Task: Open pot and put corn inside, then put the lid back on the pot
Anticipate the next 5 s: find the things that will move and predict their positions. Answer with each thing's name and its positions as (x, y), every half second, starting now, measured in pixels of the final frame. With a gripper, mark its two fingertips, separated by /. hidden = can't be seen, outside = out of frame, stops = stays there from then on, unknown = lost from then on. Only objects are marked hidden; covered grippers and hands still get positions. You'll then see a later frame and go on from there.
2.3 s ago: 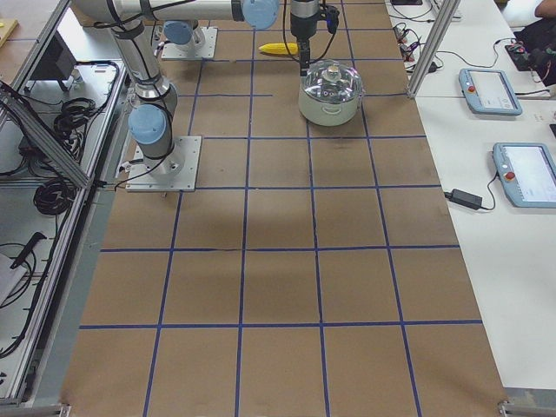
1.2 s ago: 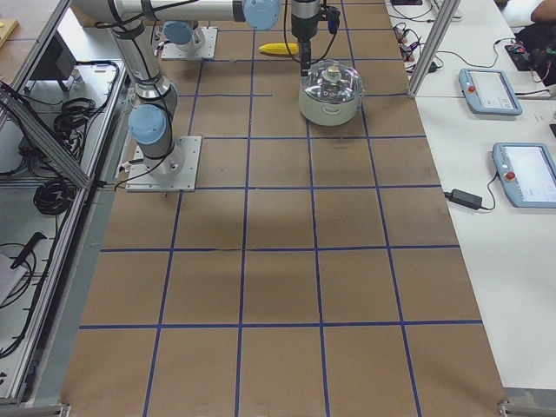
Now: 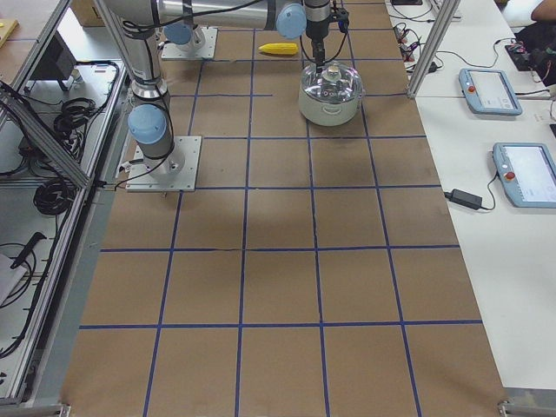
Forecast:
glass pot lid: (332, 81) (332, 81) (332, 81) (332, 81) (332, 81) (332, 81) (332, 81) (332, 81) (337, 81) (345, 83) (354, 84)
robot's left gripper: outside outside outside outside outside outside outside outside outside outside (299, 2)/(300, 13)
robot's right gripper: (316, 57)/(319, 72) (330, 62)/(334, 76) (339, 58)/(345, 71) (334, 62)/(339, 75) (330, 65)/(335, 77) (329, 67)/(334, 78) (327, 69)/(332, 79) (328, 70)/(332, 78) (330, 70)/(334, 77) (339, 65)/(342, 73) (351, 67)/(354, 75)

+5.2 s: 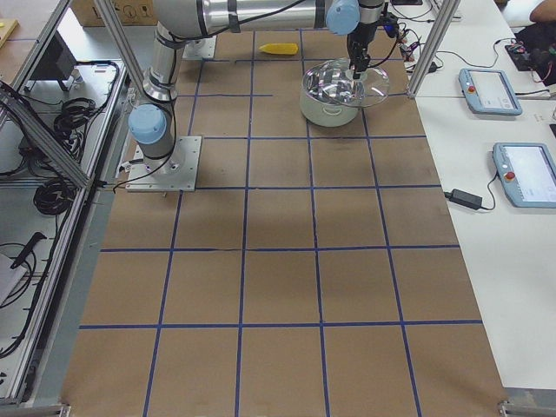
yellow corn cob: (279, 49) (279, 47) (279, 46) (284, 43) (298, 37) (310, 39) (320, 54) (329, 68) (331, 81) (332, 89) (332, 89)
robot's left gripper: (297, 17)/(296, 27) (287, 38)/(287, 49) (287, 46)/(286, 56) (288, 44)/(288, 48) (304, 37)/(305, 39) (325, 46)/(326, 48) (340, 60)/(341, 63) (344, 72)/(346, 76) (346, 66)/(350, 79) (345, 48)/(349, 61) (335, 16)/(336, 28)

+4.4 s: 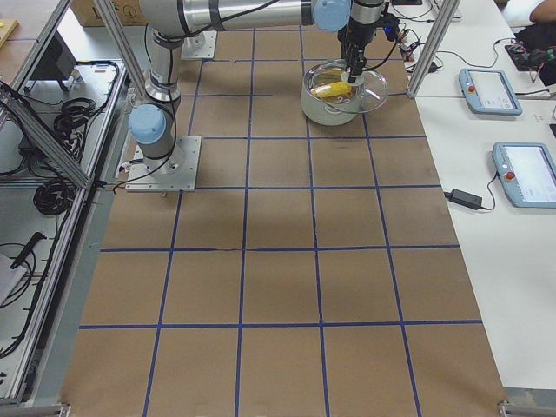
glass pot lid: (355, 90) (352, 82) (348, 75) (343, 73) (339, 75) (337, 76) (335, 78) stops
robot's left gripper: (346, 56)/(350, 68) (341, 26)/(343, 38) outside/(306, 3) outside outside outside outside stops
robot's right gripper: (349, 71)/(352, 81) (347, 62)/(350, 71) (346, 59)/(348, 67) (341, 60)/(343, 68) (338, 63)/(341, 71) (335, 63)/(337, 71) (332, 66)/(335, 74) (333, 67)/(336, 74) (335, 67)/(337, 75) (334, 66)/(338, 75) (335, 61)/(341, 75)

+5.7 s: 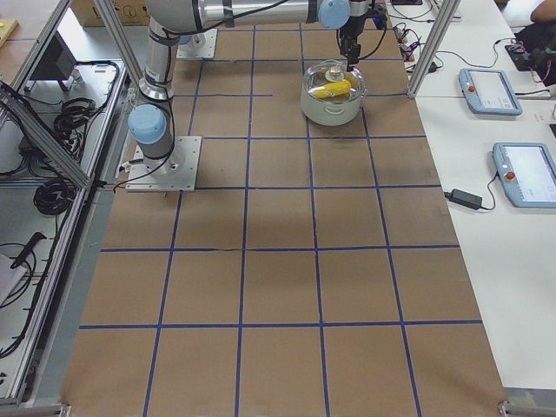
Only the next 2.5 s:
robot's right gripper: (343, 55)/(349, 71) (330, 50)/(335, 67) (311, 51)/(314, 69) (304, 54)/(308, 72) stops

